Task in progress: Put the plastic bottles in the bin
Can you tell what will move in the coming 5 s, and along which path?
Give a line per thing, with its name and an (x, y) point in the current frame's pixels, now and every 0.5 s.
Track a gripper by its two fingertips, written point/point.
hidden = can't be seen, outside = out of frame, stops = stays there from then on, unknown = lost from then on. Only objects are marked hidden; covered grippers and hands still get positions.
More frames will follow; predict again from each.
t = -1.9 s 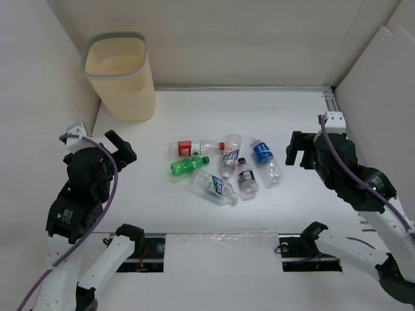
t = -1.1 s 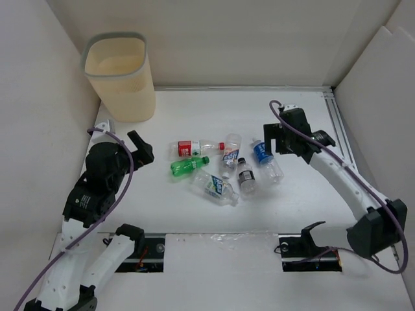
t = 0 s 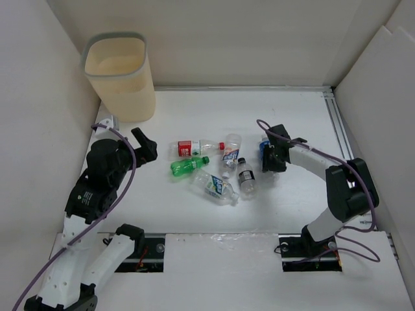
clear bottle with blue label: (268, 159) (270, 119) (226, 126) (202, 124) (174, 62) (119, 35) hidden hidden hidden hidden hidden
small bottle with black cap and label: (246, 178) (246, 178) (246, 178) (246, 178) (246, 178) (246, 178) (246, 178) (246, 178) (246, 178) (246, 178) (260, 158)
robot's left gripper: (132, 150)/(155, 142) (169, 125)/(188, 122) (208, 109)/(219, 116) (212, 113)/(217, 118) (175, 51)/(186, 50) (106, 20)/(115, 12) (86, 38)/(102, 20) (100, 36)/(122, 23) (137, 125)/(155, 118) (141, 133)/(159, 127) (160, 128)/(176, 125)
robot's right gripper: (265, 170)/(273, 171) (261, 135)/(271, 135) (218, 149)/(222, 144) (198, 145)/(202, 139) (228, 139)/(239, 133) (233, 154)/(245, 146) (242, 154)/(258, 148) (249, 149)/(270, 149) (243, 173)/(263, 171) (240, 186)/(252, 185) (251, 169)/(265, 169)

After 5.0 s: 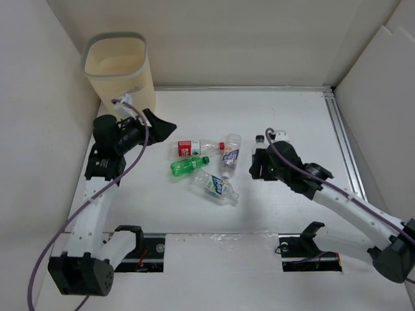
small bottle with black cap and label: (261, 157) (247, 134) (238, 119) (169, 70) hidden hidden hidden hidden hidden hidden hidden
clear bottle with orange and blue label: (230, 155) (230, 155) (230, 155) (230, 155) (230, 155) (230, 155) (228, 155) (245, 137) (248, 130) (260, 127) (254, 128)
clear bottle with red cap and label: (196, 148) (196, 148) (196, 148) (196, 148) (196, 148) (196, 148) (191, 148) (187, 148) stops
robot's left gripper: (160, 128)/(176, 125) (233, 119)/(244, 127) (249, 122)/(254, 127) (149, 37)/(159, 32) (100, 37)/(118, 22) (92, 33)/(115, 20) (113, 64)/(135, 57) (158, 88)/(175, 88) (238, 111)/(250, 120) (248, 104)/(260, 116) (254, 111)/(265, 120)
robot's right gripper: (251, 169)/(265, 169) (235, 149)/(243, 143) (229, 148)/(237, 140) (233, 146)/(247, 137) (234, 151)/(250, 143) (230, 156)/(250, 157) (221, 158)/(235, 159) (240, 149)/(252, 151) (238, 138)/(245, 135) (251, 133)/(259, 129) (248, 139)/(254, 133)

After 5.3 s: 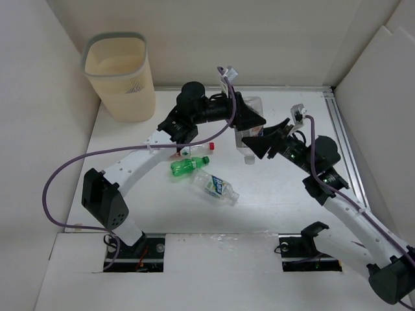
clear bottle with orange and blue label: (250, 128) (167, 56) (109, 50) hidden hidden hidden hidden hidden hidden hidden hidden
clear bottle with green and blue label: (215, 187) (215, 187) (215, 187) (214, 187) (212, 187) (212, 183) (234, 158) (249, 142) (243, 117) (171, 51) (109, 46)
robot's left gripper: (260, 115)/(265, 120) (139, 30)/(152, 23) (84, 45)/(102, 30) (91, 29)/(112, 15) (147, 89)/(167, 84) (152, 106)/(171, 103) (208, 121)/(222, 125) (249, 127)/(262, 134) (254, 117)/(261, 121) (148, 27)/(158, 22) (91, 38)/(100, 29)
robot's right gripper: (242, 138)/(249, 131) (247, 137)/(262, 129) (244, 149)/(260, 141) (218, 194)/(232, 180) (215, 196)/(231, 183) (214, 194)/(226, 185) (236, 168)/(250, 161) (246, 157)/(262, 152) (243, 152)/(265, 146) (252, 154)/(275, 152) (246, 167)/(267, 162)

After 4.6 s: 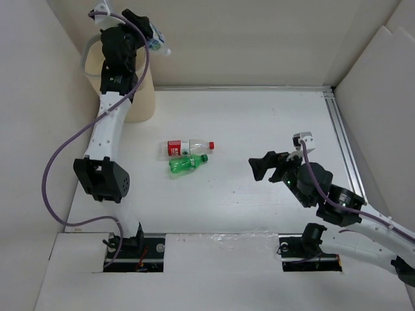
clear bottle with green and blue label: (148, 33) (108, 46) hidden hidden hidden hidden hidden hidden hidden hidden hidden
clear bottle with red cap and label: (186, 147) (186, 147) (186, 147) (186, 147) (186, 147) (186, 147) (187, 140) (205, 118) (211, 105) (206, 104) (163, 41)
robot's left gripper: (133, 25)/(143, 18) (89, 39)/(98, 30) (93, 48)/(110, 32) (106, 70)/(125, 55) (136, 115)/(155, 107) (137, 119)/(157, 114) (138, 123)/(159, 118) (147, 121)/(165, 116) (189, 109)/(205, 106) (205, 97)/(210, 97) (156, 28)/(163, 24)
robot's right gripper: (250, 157)/(272, 154) (244, 167)/(265, 162) (235, 171)/(256, 164) (201, 158)/(220, 142) (193, 149)/(204, 132) (190, 150)/(199, 133) (195, 146)/(202, 136) (211, 135)/(219, 129) (215, 115)/(225, 113) (206, 127)/(214, 123) (223, 135)/(239, 129)

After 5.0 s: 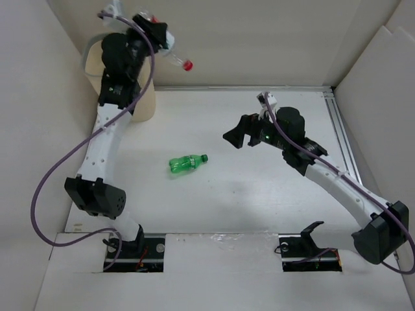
clear bottle with red cap and label: (161, 38) (117, 44) hidden hidden hidden hidden hidden hidden hidden hidden hidden
green plastic bottle: (187, 163) (187, 163) (187, 163) (187, 163) (186, 167) (181, 166) (202, 160) (240, 123) (252, 119) (250, 120) (217, 67)
robot's left gripper: (156, 27)/(163, 24) (91, 28)/(109, 11) (87, 41)/(105, 24) (117, 56)/(139, 43) (122, 88)/(146, 78) (127, 94)/(151, 86) (138, 100)/(161, 94) (196, 117)/(211, 118) (239, 123)/(250, 130) (253, 123)/(260, 131) (246, 97)/(252, 99)
robot's right gripper: (223, 135)/(239, 129) (222, 156)/(237, 148) (208, 166)/(226, 159) (188, 146)/(208, 153) (190, 157)/(207, 170) (186, 157)/(194, 165) (200, 154)/(208, 160) (236, 111)/(246, 111) (251, 108)/(259, 105) (250, 110)/(254, 105) (265, 102)/(279, 99)

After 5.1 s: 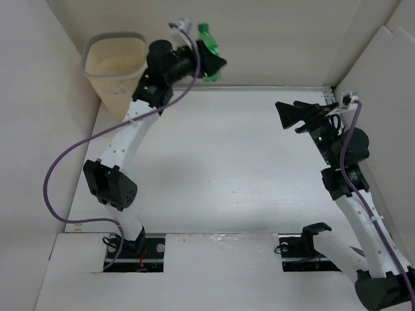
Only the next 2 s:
green plastic bottle: (209, 54) (118, 45) (124, 72) (121, 76) (121, 76)
robot's left gripper: (214, 60)/(223, 60) (107, 39)/(115, 32) (90, 43)/(108, 27) (70, 95)/(94, 78) (99, 150)/(123, 139)
robot's right gripper: (278, 102)/(294, 101) (272, 120)/(289, 120) (276, 122)/(297, 121) (298, 115)/(326, 116) (309, 134)/(336, 134)

